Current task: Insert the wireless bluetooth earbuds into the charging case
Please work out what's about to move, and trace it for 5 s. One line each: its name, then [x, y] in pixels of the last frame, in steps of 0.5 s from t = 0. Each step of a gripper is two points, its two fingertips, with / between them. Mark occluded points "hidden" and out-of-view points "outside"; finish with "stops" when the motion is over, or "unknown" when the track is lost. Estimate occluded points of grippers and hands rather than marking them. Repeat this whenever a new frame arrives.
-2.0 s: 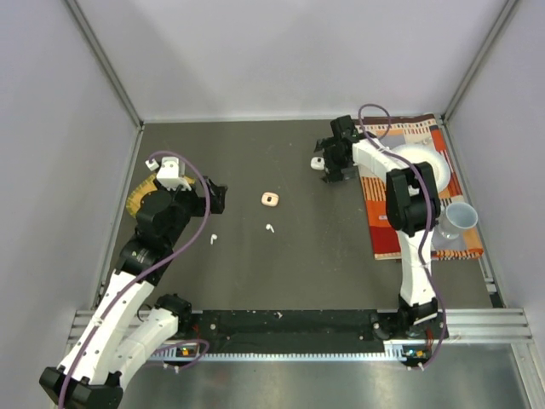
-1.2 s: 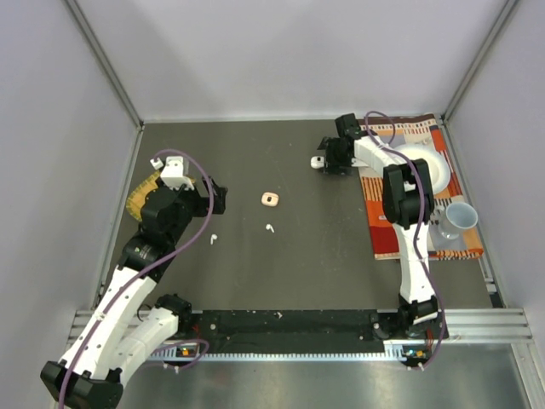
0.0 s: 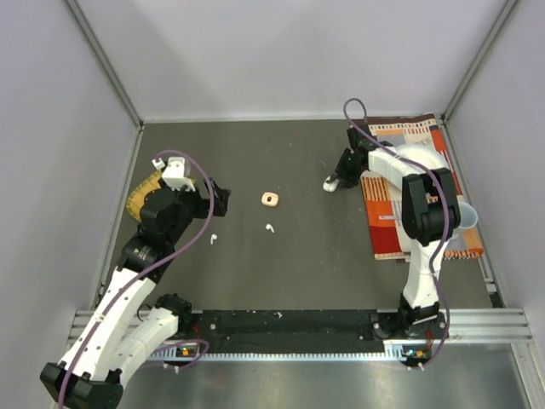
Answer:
white charging case: [330, 184] [326, 203] [327, 205] [327, 205] [326, 205] [325, 205] [324, 205] [328, 213] [332, 218] stops
robot's left gripper: [198, 189]/[228, 190] [202, 191]/[231, 192] [205, 194]/[233, 196] stops
robot's right gripper: [331, 183]/[336, 187] [326, 202]/[334, 202] [321, 201]/[340, 200] [326, 207]/[344, 206] [320, 205]/[338, 206] [316, 203]/[335, 208] [319, 201]/[332, 208] [322, 211]/[335, 214] [322, 216]/[346, 217] [317, 197]/[346, 204] [320, 211]/[341, 219]

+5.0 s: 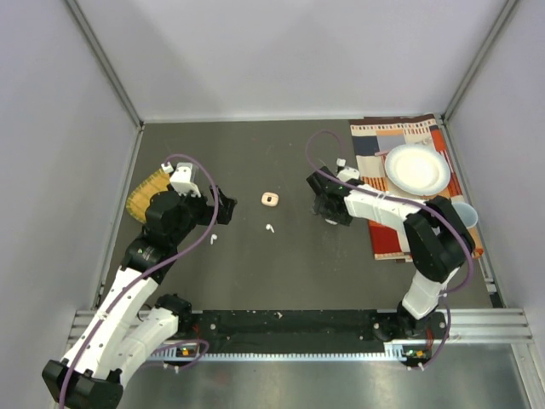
white charging case: [332, 218] [329, 216] [329, 216] [322, 217] [316, 221] [314, 233] [315, 233] [316, 232] [310, 223] [303, 207] [303, 210]
robot's left gripper: [206, 198]/[234, 200] [207, 198]/[234, 200] [207, 198]/[234, 200] [207, 198]/[235, 201] [208, 199]/[236, 201] [210, 199]/[237, 202] [211, 200]/[238, 202] [211, 200]/[238, 202] [212, 200]/[239, 202] [237, 196]/[258, 206] [274, 207]/[288, 221]
robot's right gripper: [321, 212]/[341, 219] [323, 213]/[338, 218] [324, 215]/[339, 219] [327, 216]/[338, 218] [314, 228]/[324, 225] [313, 241]/[324, 235] [314, 238]/[332, 231] [315, 235]/[327, 232] [305, 227]/[316, 221] [304, 217]/[310, 204] [304, 219]/[308, 205]

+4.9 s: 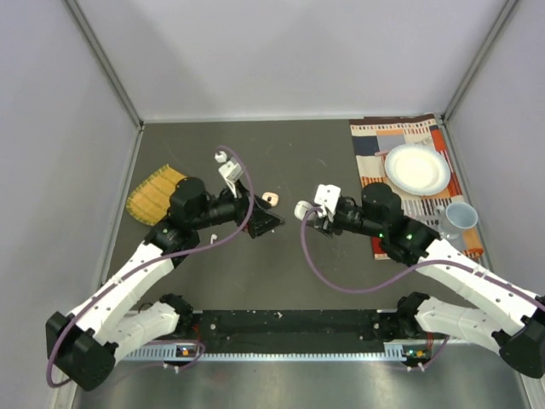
white charging case: [303, 210] [302, 210] [301, 209] [301, 208] [292, 202] [267, 191] [263, 199] stops
robot's left gripper: [271, 205]/[284, 219] [286, 208]/[300, 216] [294, 210]/[304, 215] [300, 212]/[304, 214] [297, 208]/[301, 211] [259, 191]/[266, 196] [260, 198]/[266, 204] [261, 197]/[267, 203] [264, 198]/[270, 205] stops
robot's right gripper: [304, 219]/[308, 205] [302, 221]/[306, 207] [301, 220]/[306, 206] [301, 218]/[307, 204] [298, 218]/[309, 196] [293, 201]/[311, 190] [269, 184]/[276, 194] [266, 190]/[269, 205] [266, 193]/[267, 204] stops

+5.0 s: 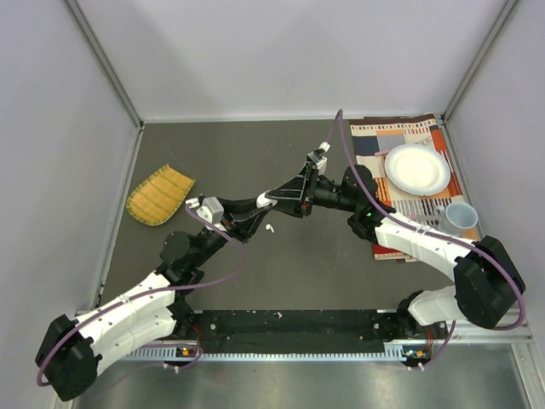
white charging case: [267, 200] [265, 203] [264, 202] [264, 202] [262, 203] [260, 204] [264, 213] [269, 219] [269, 220] [269, 221] [265, 227]
robot's left gripper: [266, 199]/[271, 205] [270, 201]/[276, 209] [267, 199]/[274, 206] [269, 197]/[274, 204] [268, 198]/[273, 204] [264, 201]/[269, 207] [270, 210]/[273, 218] [276, 216]/[278, 225] [276, 215]/[278, 225] [278, 221]/[280, 231] [272, 223]/[274, 233]
robot's right gripper: [266, 196]/[267, 204] [265, 199]/[266, 206] [265, 198]/[266, 205] [265, 198]/[265, 205] [264, 198]/[265, 206] [265, 195]/[271, 200] [285, 203]/[298, 190] [277, 220]/[289, 204] [276, 218]/[289, 202] [271, 207]/[287, 191] [280, 187]/[299, 172]

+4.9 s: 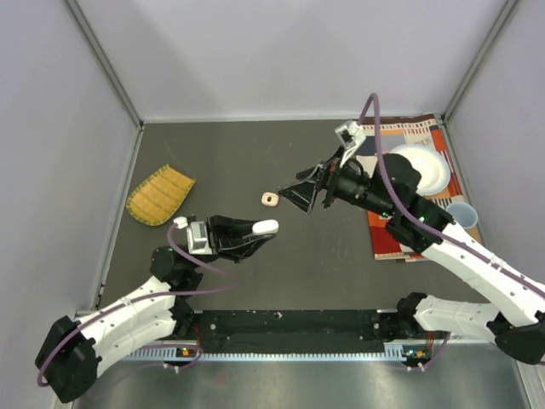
white charging case: [265, 228] [265, 223] [269, 223] [272, 225] [275, 230] [273, 228] [271, 225] [266, 221] [250, 217] [238, 214] [232, 217]
robot's left gripper: [272, 223]/[274, 233] [272, 218]/[275, 228] [275, 217]/[278, 226] [280, 223]/[282, 232] [282, 231]/[283, 241] [280, 227]/[282, 237] [280, 225]/[281, 235] [272, 220]/[275, 229] [260, 219]/[264, 228] [242, 209]/[247, 217] [239, 215]/[243, 223]
robot's right gripper: [278, 189]/[296, 174] [271, 216]/[281, 196] [269, 226]/[279, 207] [269, 226]/[281, 206] [266, 217]/[279, 198] [264, 216]/[278, 196] [263, 214]/[275, 194] [283, 188]/[305, 176] [298, 187]/[319, 185] [274, 215]/[291, 211] [265, 225]/[278, 220]

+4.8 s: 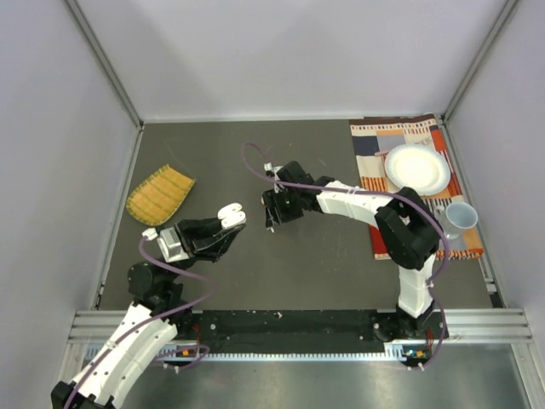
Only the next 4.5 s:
white earbud: [270, 228] [270, 228] [270, 228] [271, 228] [276, 230] [282, 231] stops
robot's right gripper: [267, 226]/[280, 221] [264, 227]/[274, 221] [266, 228]/[273, 223] [266, 228]/[272, 224] [270, 226]/[273, 224] [279, 228]/[285, 226] [280, 228]/[288, 225] [279, 229]/[288, 225] [281, 228]/[285, 226] [283, 227]/[283, 226]

